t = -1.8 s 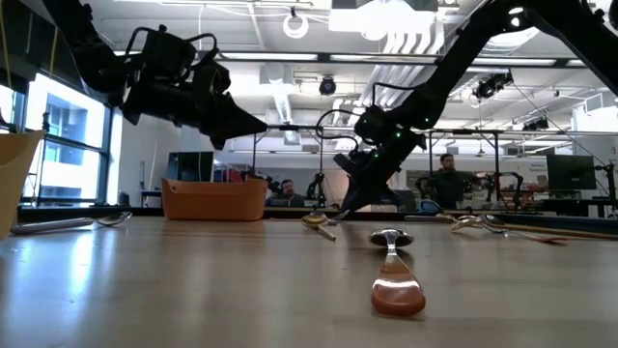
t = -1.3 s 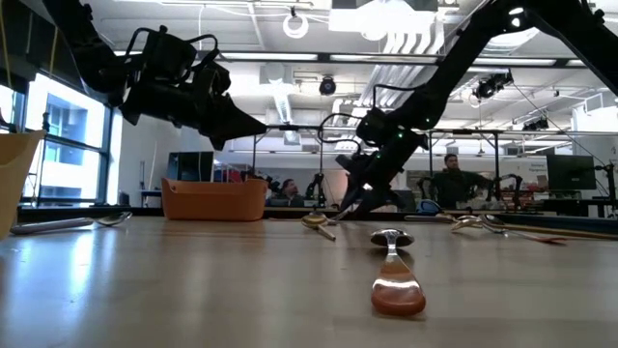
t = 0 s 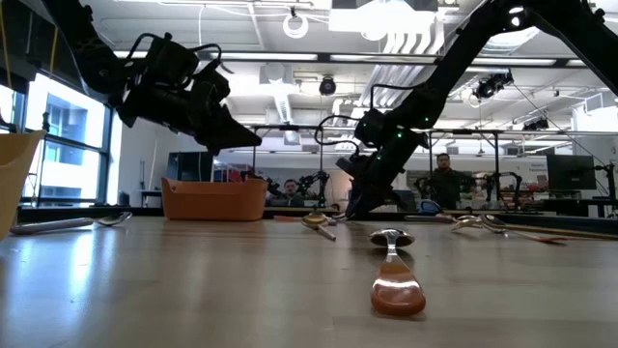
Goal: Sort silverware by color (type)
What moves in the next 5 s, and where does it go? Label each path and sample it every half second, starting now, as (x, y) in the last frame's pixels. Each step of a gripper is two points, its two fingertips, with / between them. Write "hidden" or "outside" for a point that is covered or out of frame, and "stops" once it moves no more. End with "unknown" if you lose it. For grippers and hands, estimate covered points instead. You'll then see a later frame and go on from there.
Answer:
red-handled spoon: (311, 218) (304, 194) (296, 169) (286, 145) (264, 126) (258, 123) (236, 102) (162, 19) hidden (5, 37) hidden
robot's left gripper: (261, 141)/(261, 141) (261, 136)/(261, 136) (260, 139)/(260, 136) (266, 133)/(270, 138) (268, 128)/(270, 132) (267, 134)/(267, 134) (243, 114)/(243, 114) (156, 31)/(156, 31) outside outside outside
robot's right gripper: (347, 217)/(350, 218) (345, 211)/(345, 211) (357, 161)/(357, 161) (324, 135)/(324, 135) (307, 115)/(307, 115) (305, 114)/(307, 116) (319, 101)/(325, 105) (337, 140)/(337, 140) stops

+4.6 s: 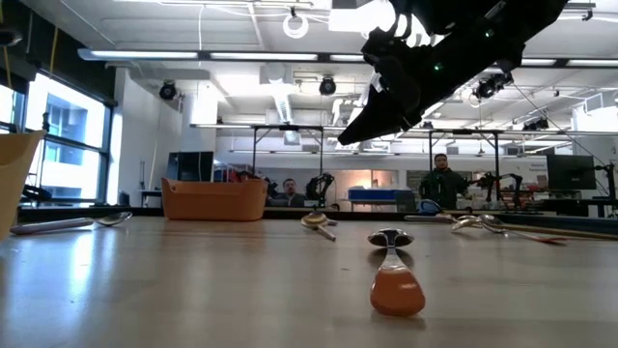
robot's left gripper: outside outside outside outside outside outside (226, 51)/(226, 51) (270, 76)/(270, 76) (258, 105)/(258, 105) (252, 109)/(252, 109) (251, 115)/(251, 115)
robot's right gripper: (341, 141)/(341, 141) (341, 141)/(341, 141) (341, 141)/(341, 141) (341, 141)/(341, 141) (341, 140)/(341, 140) (336, 138)/(336, 138) (332, 151)/(332, 151) (378, 180)/(380, 179) (411, 182)/(415, 180) (416, 207)/(416, 204) (408, 196)/(408, 195)

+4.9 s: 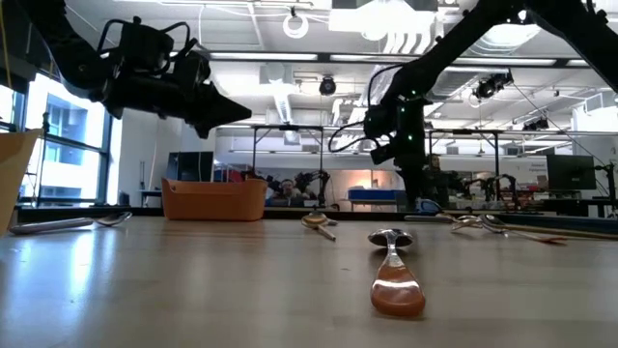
gray-handled spoon: (431, 218) (431, 218) (431, 218) (431, 218) (431, 218) (431, 218) (424, 214) (399, 198) (399, 126) (498, 64) hidden
robot's left gripper: (251, 114)/(251, 114) (250, 116)/(250, 116) (248, 127)/(248, 127) (248, 127)/(248, 127) (247, 128)/(247, 128) (247, 130)/(247, 130) (246, 133)/(246, 133) (244, 135)/(244, 135) (238, 139)/(238, 139) (239, 136)/(238, 136) (241, 127)/(241, 127)
robot's right gripper: (411, 204)/(411, 202) (409, 194)/(408, 193) (412, 213)/(410, 211) (412, 211)/(412, 208) (420, 220)/(418, 215) (417, 225)/(414, 222) (402, 214)/(402, 213) (359, 182)/(359, 182) (336, 104)/(336, 104) (436, 38)/(436, 38) outside

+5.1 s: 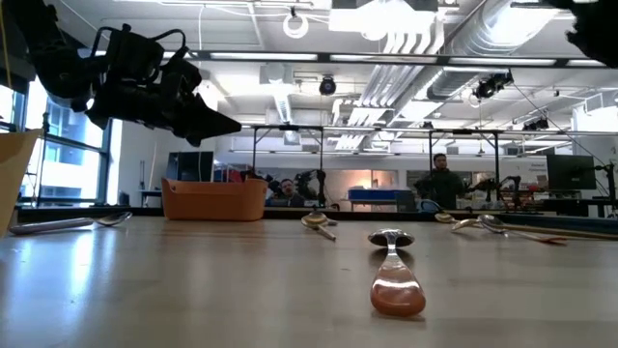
long gold spoon: (529, 229) (529, 229) (529, 229) (529, 229) (529, 229) (529, 229) (529, 229) (529, 229) (499, 203) (425, 140) (350, 77)
robot's left gripper: (241, 127)/(241, 127) (240, 130)/(240, 130) (240, 130)/(240, 130) (240, 129)/(240, 129) (240, 129)/(240, 129) (241, 128)/(241, 128) (241, 128)/(241, 127) (242, 125)/(242, 125) (244, 114)/(244, 114) (262, 77)/(261, 76) (293, 16)/(290, 7)
robot's right gripper: outside outside outside outside outside (536, 191)/(536, 191) (534, 227)/(531, 225) (542, 242)/(541, 242) (511, 210)/(511, 210) (380, 110)/(380, 110) (323, 69)/(323, 69)

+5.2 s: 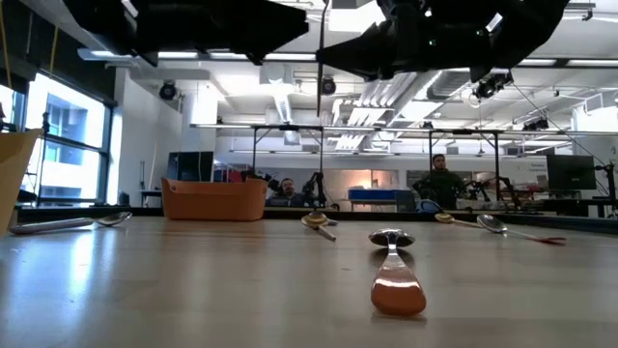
long gold spoon: (321, 51) (321, 52) (311, 46) (242, 109) (219, 166) hidden hidden hidden hidden hidden hidden
robot's left gripper: (309, 24)/(306, 15) (341, 23)/(341, 18) (327, 24)/(327, 24) (261, 106)/(261, 106) (232, 173)/(232, 173) (231, 184)/(231, 184) (237, 153)/(238, 154) (246, 99)/(246, 99) (239, 71)/(239, 70) (241, 60)/(241, 59) (240, 63)/(240, 62)
robot's right gripper: (318, 56)/(318, 56) (318, 58)/(318, 58) (321, 83)/(321, 84) (333, 106)/(335, 107) (336, 112)/(337, 113) (337, 115)/(338, 116) (342, 124)/(346, 126) (382, 107)/(389, 107) (370, 58)/(376, 63) (366, 57)/(373, 62) (340, 117)/(350, 121)

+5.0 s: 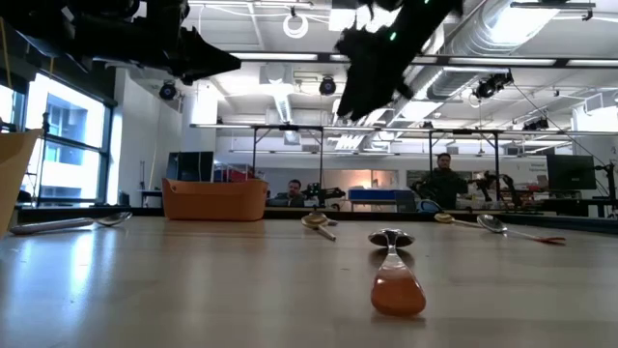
gray-handled spoon: (323, 220) (323, 220) (323, 220) (349, 197) (404, 111) (460, 26) hidden hidden hidden hidden hidden
robot's left gripper: (240, 63)/(240, 62) (240, 65)/(240, 64) (240, 68)/(240, 67) (239, 70)/(239, 69) (239, 71)/(239, 71) (239, 71)/(239, 70) (239, 71)/(239, 70) (239, 74)/(239, 74) (235, 74)/(235, 73) (217, 59)/(217, 58) (217, 59)/(216, 58)
robot's right gripper: (340, 117)/(350, 121) (323, 188)/(335, 189) (314, 216)/(326, 217) (339, 221)/(342, 222) (367, 169)/(367, 169) (439, 40)/(440, 41) outside outside outside outside (552, 112)/(562, 114)

